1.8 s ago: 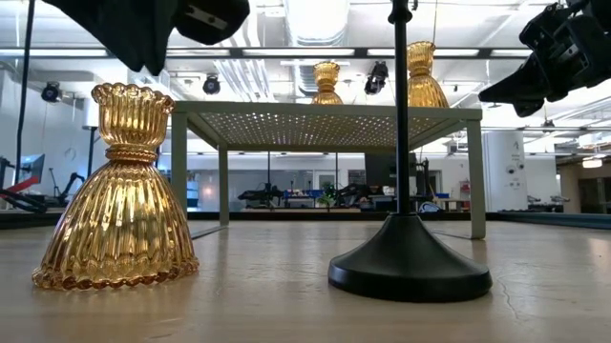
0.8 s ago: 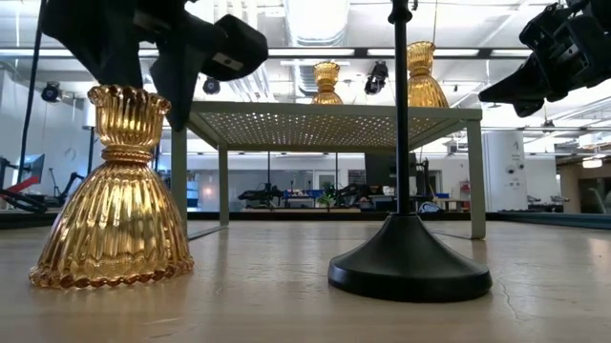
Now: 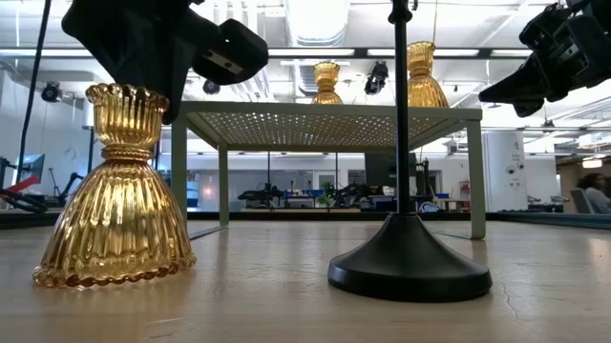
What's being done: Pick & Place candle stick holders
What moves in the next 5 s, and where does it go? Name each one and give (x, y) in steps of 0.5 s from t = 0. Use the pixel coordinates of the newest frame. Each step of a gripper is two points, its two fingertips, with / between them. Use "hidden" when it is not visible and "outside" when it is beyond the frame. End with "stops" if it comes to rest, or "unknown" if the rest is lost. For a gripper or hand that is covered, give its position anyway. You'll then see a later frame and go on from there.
amber ribbed glass candle holder: (118, 187) (117, 188) (119, 184) (138, 88) (172, 41) (210, 66) (248, 91) (247, 97) (246, 104) stops
robot's left gripper: (160, 111)/(152, 109) (167, 134)/(141, 126) (148, 129)/(138, 125) (162, 38)/(154, 32) outside (238, 48)/(237, 45) (242, 79)/(241, 77) (240, 93)/(240, 91) (241, 96)/(240, 94) (241, 98)/(240, 92) (240, 98)/(239, 87)

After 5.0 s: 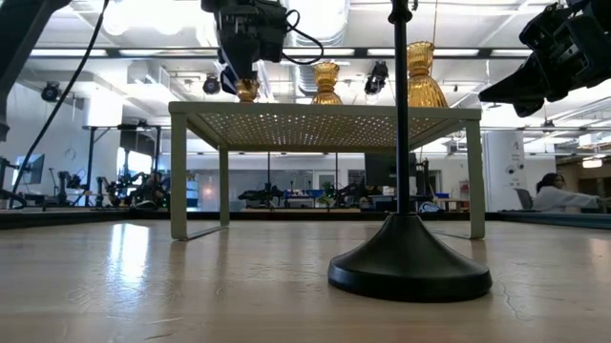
robot's left gripper: (240, 98)/(239, 87) (237, 78)/(236, 64) (233, 27)/(231, 12) outside outside outside outside (279, 45)/(250, 24) (336, 64)/(312, 43) (386, 45)/(360, 20) (402, 50)/(380, 28)

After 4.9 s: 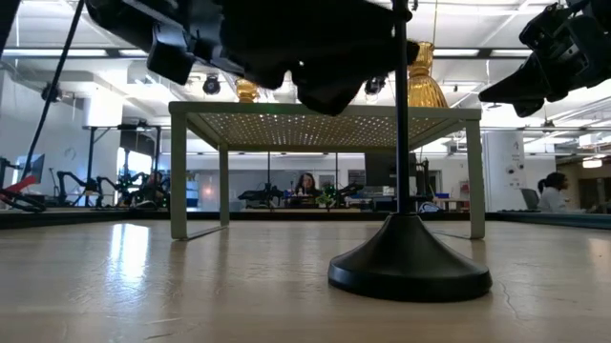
tall black candlestick holder: (407, 138) (401, 91) (395, 43) (315, 8) (283, 23) (279, 44) (279, 60) (281, 66) (281, 68) stops
robot's left gripper: (398, 50)/(375, 27) (411, 46)/(394, 28) outside outside outside (284, 26)/(284, 25) (283, 52)/(283, 51) (286, 55)/(286, 54) (285, 60)/(286, 59) stops

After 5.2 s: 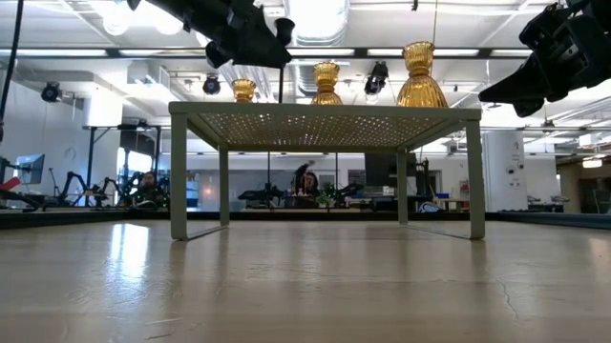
robot's left gripper: (278, 62)/(283, 57) (259, 35)/(261, 23) outside outside (168, 9)/outside (153, 25)/(143, 9) (149, 17)/outside outside outside outside outside
robot's right gripper: (480, 97)/(480, 97) (480, 97)/(480, 97) (480, 97)/(480, 97) (477, 89)/(477, 90) outside outside outside outside outside outside outside

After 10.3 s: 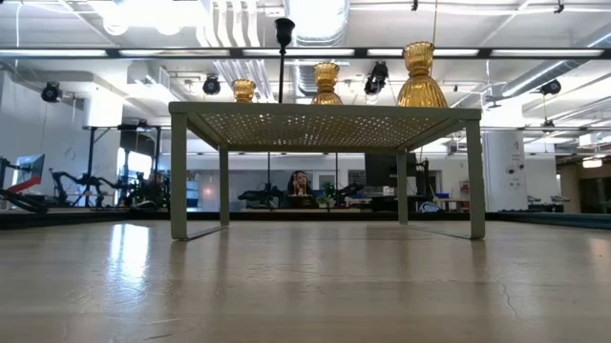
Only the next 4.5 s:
black candlestick holder: hidden (402, 16) (378, 39) (376, 50) (376, 54) (375, 59) stops
amber ribbed glass candle holder: (421, 80) (421, 80) (421, 80) (421, 80) (421, 80) (422, 80) (424, 78) (426, 77) (433, 76) (440, 75)
robot's right gripper: outside (396, 1)/(396, 1) (374, 33)/(374, 33) (373, 46)/(373, 46) (371, 54)/(371, 54) (365, 64)/(365, 64) (369, 71)/(369, 71) stops

